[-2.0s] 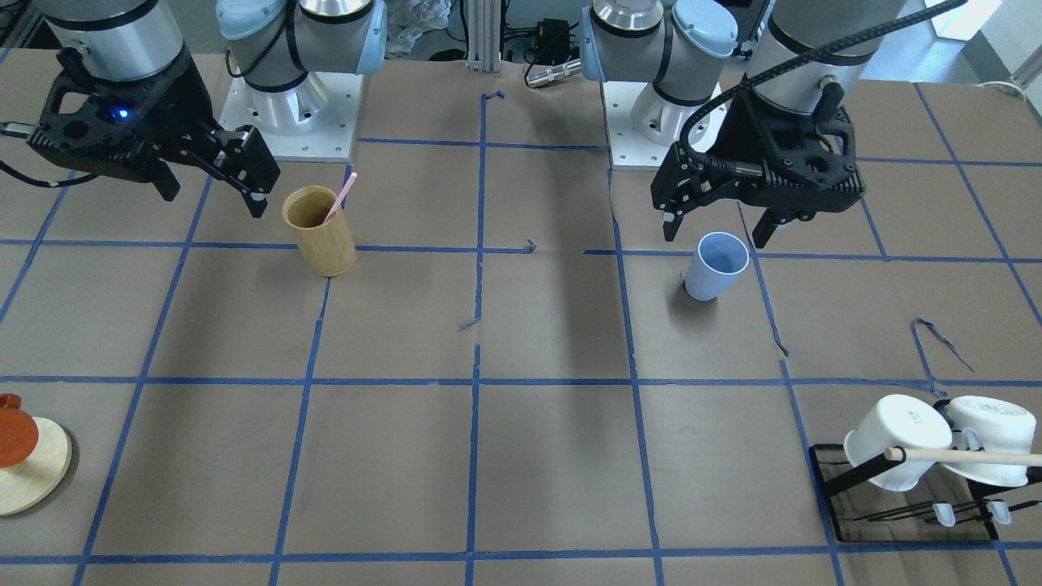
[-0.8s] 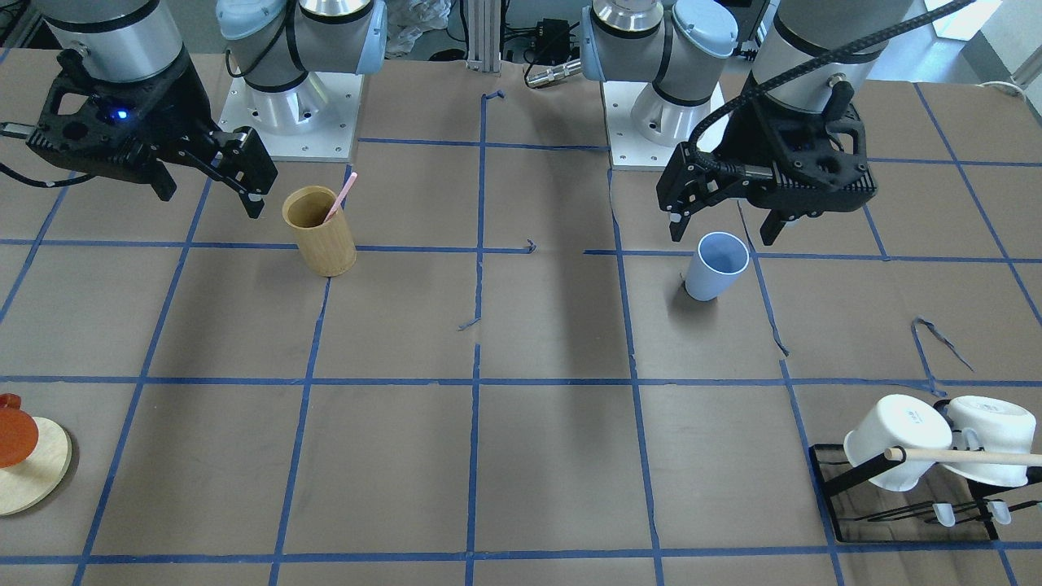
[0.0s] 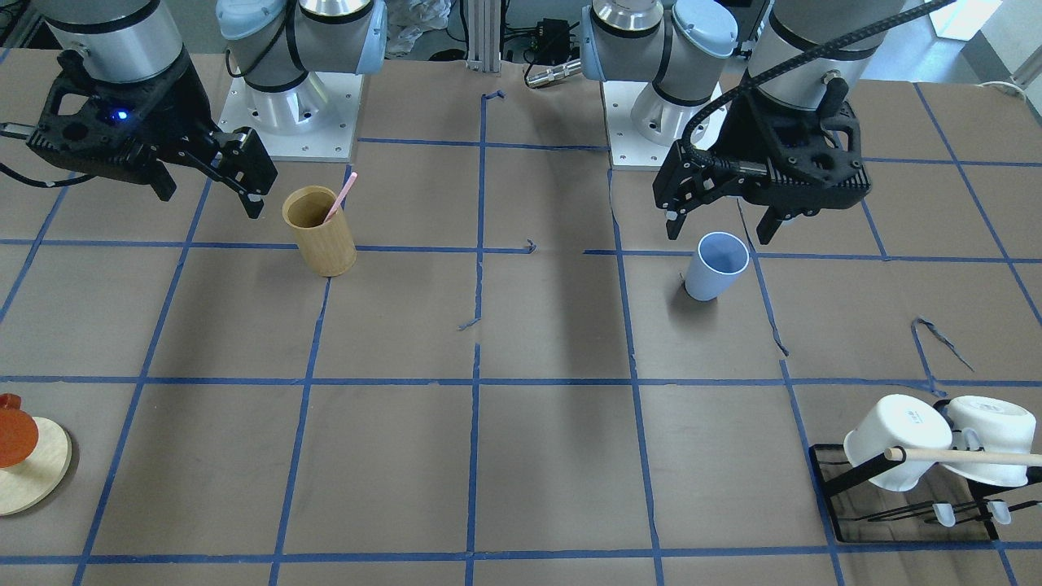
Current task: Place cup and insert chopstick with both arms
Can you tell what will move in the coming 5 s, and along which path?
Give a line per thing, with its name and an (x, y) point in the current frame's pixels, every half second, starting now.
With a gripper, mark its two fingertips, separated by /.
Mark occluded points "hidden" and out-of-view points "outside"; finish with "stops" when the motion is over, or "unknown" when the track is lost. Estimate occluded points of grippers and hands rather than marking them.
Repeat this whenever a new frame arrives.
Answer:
light blue cup: (715, 267) (715, 267) (715, 267) (715, 267) (715, 267) (715, 267) (714, 267) (711, 268) (650, 265) (558, 259) (500, 257)
robot's left gripper: (757, 237)/(675, 233) (757, 236)/(675, 233) (758, 235)/(676, 232) (788, 238)/(710, 227) (818, 251)/(756, 243) (793, 264)/(739, 260) (778, 261)/(728, 259) (745, 263)/(735, 263) (710, 261)/(708, 261) (591, 246)/(588, 246) (514, 244)/(512, 244)
robot's right gripper: (254, 212)/(174, 196) (253, 213)/(173, 196) (250, 214)/(170, 195) (251, 222)/(186, 189) (303, 229)/(259, 188) (347, 227)/(313, 183) (364, 221)/(339, 178) (368, 208)/(351, 175) (365, 193)/(359, 181) (366, 187)/(365, 184) (360, 171)/(358, 168)

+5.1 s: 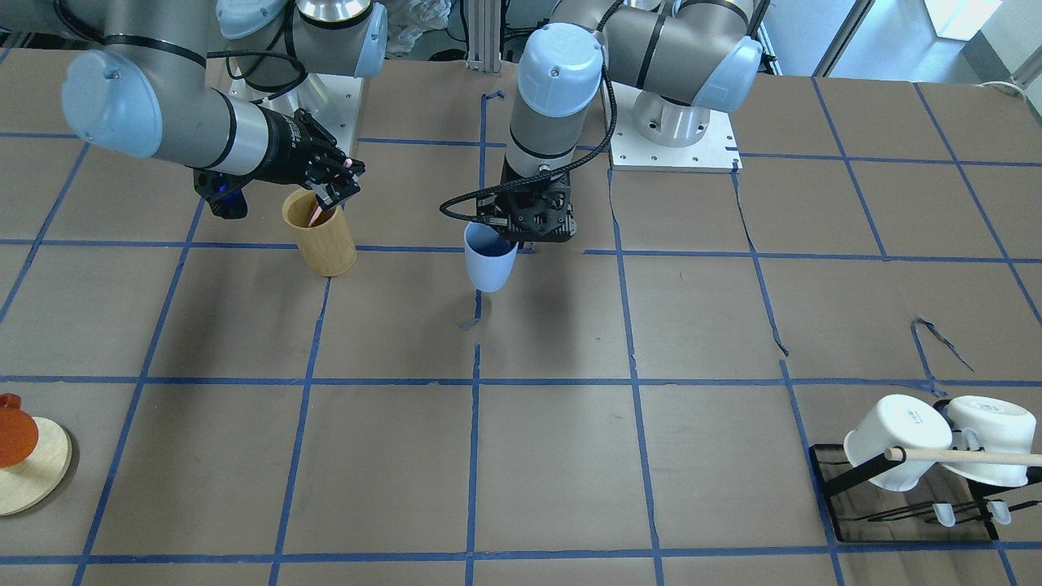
pink chopstick: (322, 203) (321, 193) (320, 182) (342, 174) (373, 168) (427, 177) (482, 198) (491, 212) (492, 232) (493, 251) (498, 256)
robot's left gripper: (510, 244)/(507, 244) (505, 245)/(502, 245) (507, 247)/(498, 247) (555, 242)/(494, 234) (674, 238)/(600, 227) (739, 237)/(660, 228) stops
robot's right gripper: (358, 169)/(357, 165) (351, 155)/(349, 152) (355, 148)/(354, 145) (357, 146)/(356, 143) (384, 142)/(383, 138) (455, 139)/(454, 135) (516, 170)/(515, 166) (528, 180)/(527, 176) (526, 181)/(525, 177) (523, 184)/(521, 178) (510, 210)/(492, 157)

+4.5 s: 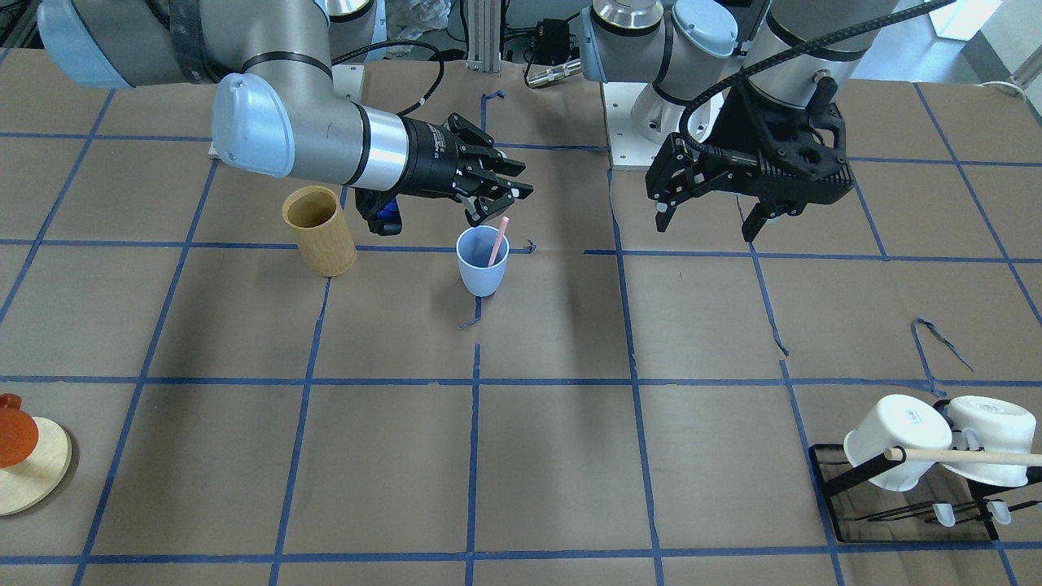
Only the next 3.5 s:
robot's right gripper: (524, 185)/(521, 176) (508, 212)/(489, 157) (424, 238)/(389, 189) (351, 239)/(288, 207) (305, 219)/(225, 211) (302, 199)/(218, 202) (293, 190)/(207, 194) (274, 191)/(188, 193)

